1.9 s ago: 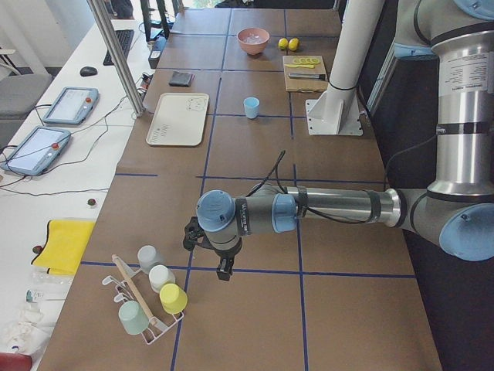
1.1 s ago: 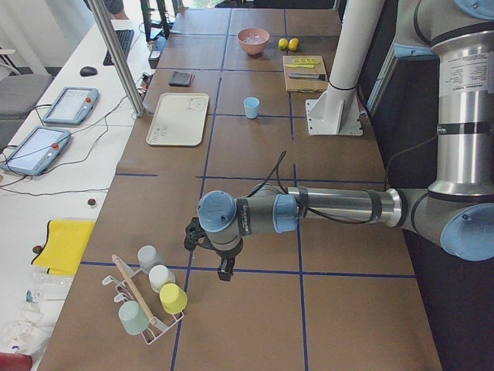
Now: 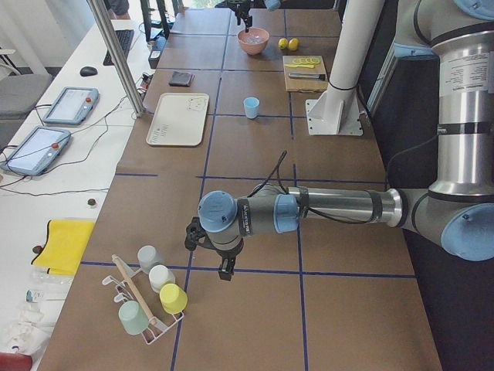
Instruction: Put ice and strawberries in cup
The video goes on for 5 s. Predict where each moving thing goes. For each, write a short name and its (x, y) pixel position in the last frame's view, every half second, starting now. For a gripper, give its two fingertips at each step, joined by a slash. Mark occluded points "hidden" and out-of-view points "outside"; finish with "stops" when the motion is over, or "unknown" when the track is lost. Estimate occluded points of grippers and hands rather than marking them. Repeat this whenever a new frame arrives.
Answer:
clear ice cube: (251, 40) (251, 40) (251, 40) (251, 40) (251, 40) (248, 40) (246, 39) (243, 40) (248, 60) (252, 79) (254, 92)
robot's right gripper: (249, 34)/(241, 28) (252, 40)/(244, 33) (254, 42)/(247, 35) (255, 43)/(248, 37) (253, 42)/(251, 40) (255, 38)/(253, 36) (250, 32)/(249, 30) (246, 42)/(245, 40) (251, 63)/(251, 61) (254, 82)/(254, 80) (256, 95)/(256, 92)

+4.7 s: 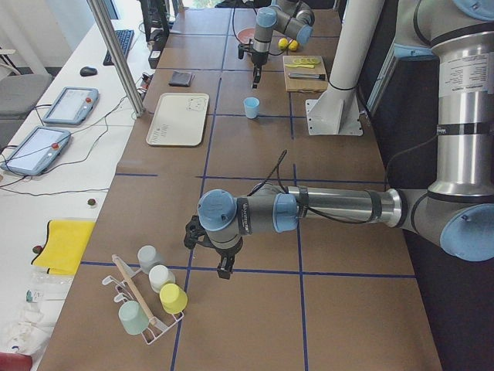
clear ice cube: (254, 88) (254, 95) (255, 100) hidden hidden hidden hidden hidden hidden hidden hidden
robot's right gripper: (256, 89)/(256, 86) (256, 98)/(256, 94) (256, 101)/(256, 93) (254, 96)/(253, 86) (251, 70)/(248, 60) (249, 48)/(244, 39) (252, 33)/(246, 25) (256, 31)/(252, 23) (256, 33)/(254, 26) (261, 38)/(258, 31) (262, 40)/(260, 33)

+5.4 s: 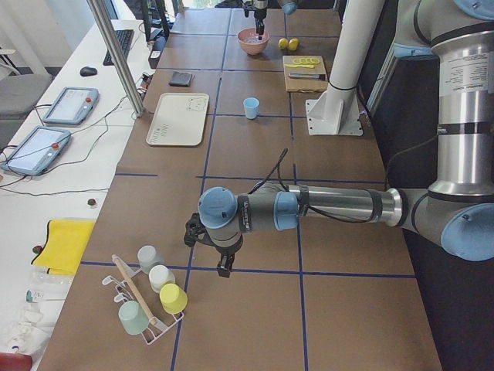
clear ice cube: (259, 40) (259, 40) (256, 39) (252, 38) (248, 37) (246, 51) (247, 69) (250, 88) (253, 98) (254, 100) hidden
robot's right gripper: (262, 41)/(260, 35) (262, 41)/(260, 36) (261, 41)/(260, 38) (259, 37)/(258, 35) (251, 35)/(251, 34) (247, 49)/(247, 47) (248, 73)/(248, 71) (250, 94)/(250, 91) (256, 100)/(255, 97) (256, 102)/(255, 96) (248, 96)/(248, 85)

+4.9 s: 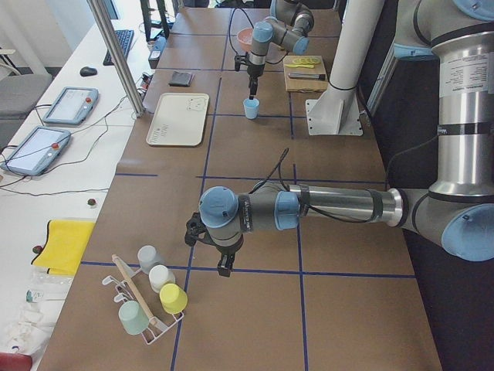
robot's right gripper: (252, 100)/(252, 89) (239, 78)/(238, 69) (240, 49)/(237, 42) (248, 37)/(246, 29) (250, 37)/(248, 29) (250, 39)/(248, 31) (254, 40)/(252, 33) (256, 40)/(254, 34) (256, 40)/(254, 36) (255, 38)/(254, 36) (250, 35)/(249, 34)

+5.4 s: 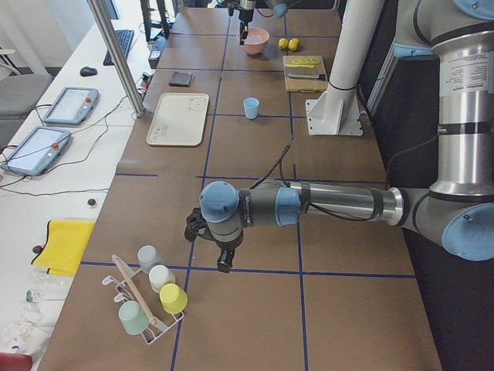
clear ice cube: (241, 45) (244, 62) (247, 79) hidden hidden hidden hidden hidden hidden hidden hidden
robot's left gripper: (229, 265)/(237, 237) (229, 265)/(237, 237) (228, 265)/(237, 237) (228, 265)/(237, 237) (228, 265)/(237, 237) (228, 265)/(237, 237) (228, 265)/(237, 237) (223, 260)/(233, 233) (215, 255)/(227, 229) (210, 250)/(222, 224) (210, 231)/(221, 205)
robot's right gripper: (244, 47)/(243, 45) (245, 68)/(244, 66) (249, 81)/(249, 78) (250, 95)/(250, 93) (253, 100)/(253, 97) (255, 102)/(254, 92) (243, 86)/(243, 76) (231, 50)/(228, 42) (233, 14)/(228, 7) (248, 2)/outside (253, 2)/outside

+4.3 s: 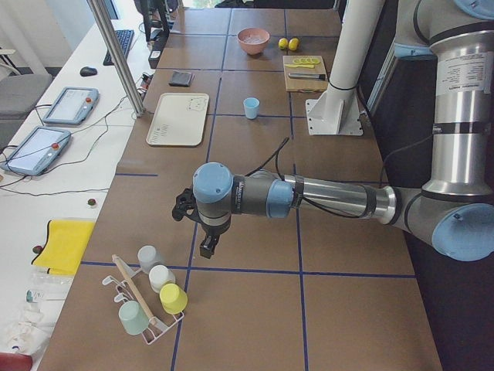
robot's left gripper: (211, 252)/(224, 226) (209, 243)/(221, 218) (217, 208)/(225, 185) (230, 195)/(237, 175) (241, 201)/(247, 181) (244, 209)/(249, 189) (250, 211)/(254, 193) (254, 218)/(258, 200) stops
robot's right gripper: (241, 4)/outside (252, 2)/outside stops

